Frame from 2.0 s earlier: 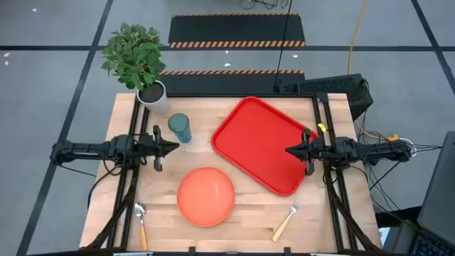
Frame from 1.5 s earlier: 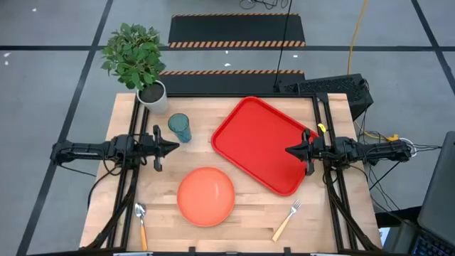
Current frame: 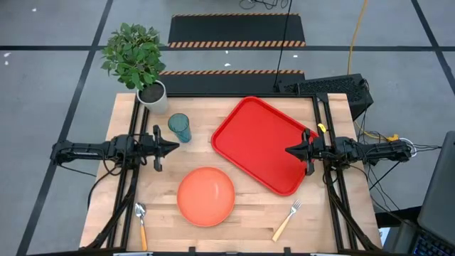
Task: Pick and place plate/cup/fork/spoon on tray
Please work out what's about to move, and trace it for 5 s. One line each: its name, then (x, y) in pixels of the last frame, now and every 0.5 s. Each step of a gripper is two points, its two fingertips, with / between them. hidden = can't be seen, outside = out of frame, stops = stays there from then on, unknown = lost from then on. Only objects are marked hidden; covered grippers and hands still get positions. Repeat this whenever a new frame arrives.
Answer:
robot's left gripper: (179, 145)/(179, 146) (179, 144)/(179, 145) (178, 143)/(178, 144) (172, 131)/(172, 132) (175, 134)/(176, 135) (176, 134)/(176, 135) (175, 134)/(176, 135) (177, 136)/(177, 137) stops
robot's right gripper: (284, 151)/(284, 151) (284, 151)/(284, 151) (284, 151)/(284, 151) (291, 145)/(291, 145) (295, 140)/(295, 140) (299, 133)/(299, 133) (279, 115)/(283, 107) (248, 124)/(253, 116) (246, 160)/(248, 152) (254, 180)/(255, 172) (257, 184)/(261, 177)

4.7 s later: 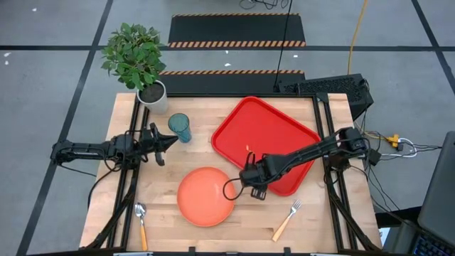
red tray: (267, 146) (261, 144) (256, 143) (251, 142) (247, 142) (243, 143) stops
orange plate: (206, 196) (206, 196) (206, 196) (206, 196) (205, 201) (204, 206) (203, 210) stops

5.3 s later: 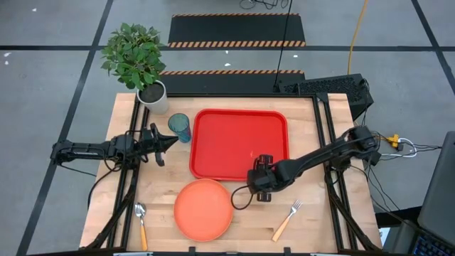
red tray: (240, 145) (240, 145) (240, 145) (236, 146) (232, 158) (236, 159) (246, 157) (246, 157) (246, 157) (245, 157) (239, 157)
orange plate: (203, 210) (203, 210) (203, 210) (203, 210) (201, 222) stops
robot's right gripper: (256, 182)/(257, 173) (247, 161)/(248, 158) (237, 143)/(237, 143) (234, 150)/(234, 150) (234, 160)/(234, 160) (241, 161)/(241, 161) (240, 153)/(240, 151) (259, 156)/(261, 152) (268, 165)/(269, 162) (270, 161)/(270, 161) (263, 162)/(263, 162)

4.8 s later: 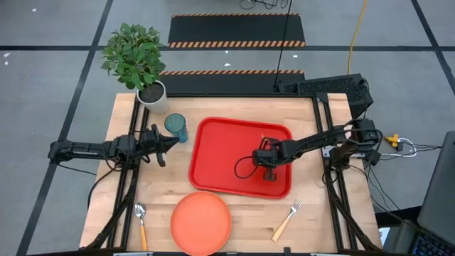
orange plate: (201, 223) (201, 223) (201, 223) (201, 223) (201, 223) (201, 223) (201, 223) (201, 223) (198, 228) (192, 236) (191, 236)
robot's right gripper: (267, 162)/(267, 162) (262, 159)/(262, 159) (263, 155)/(264, 151) (285, 156)/(289, 153) (287, 161)/(291, 159) (286, 161)/(289, 159) (285, 161)/(289, 159) stops

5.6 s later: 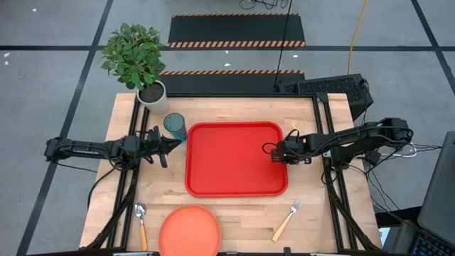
robot's left gripper: (181, 141)/(181, 142) (181, 141)/(181, 142) (181, 141)/(181, 142) (181, 141)/(181, 142) (181, 141)/(181, 142) (181, 140)/(181, 141) (181, 162)/(180, 163) (183, 164)/(182, 165) (185, 151)/(185, 153) (189, 153)/(190, 155) (190, 155)/(190, 156)
robot's right gripper: (282, 159)/(284, 160) (281, 162)/(283, 162) (275, 162)/(280, 162) (278, 160)/(285, 160) (263, 155)/(266, 151) (242, 175)/(241, 167) (217, 191)/(215, 182) (206, 206)/(205, 196) (210, 220)/(210, 211) (213, 223)/(216, 215) (215, 222)/(218, 214)

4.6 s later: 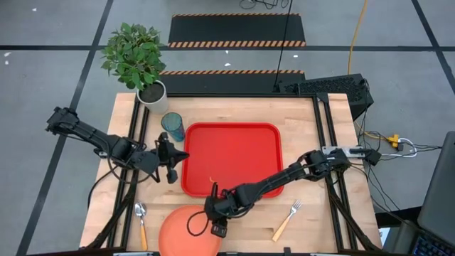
orange plate: (190, 237) (190, 237) (192, 233) (193, 233) (193, 233) (197, 230) (202, 227) (206, 222) (211, 213) (213, 197) (227, 174)
robot's right gripper: (214, 223)/(217, 215) (215, 222)/(218, 214) (217, 221)/(218, 216) (216, 219)/(217, 216) (215, 216)/(216, 215) (216, 215)/(216, 214) (220, 203)/(220, 203) (222, 195)/(222, 195) (227, 187)/(227, 187) (230, 171)/(230, 171) (245, 150)/(245, 150)

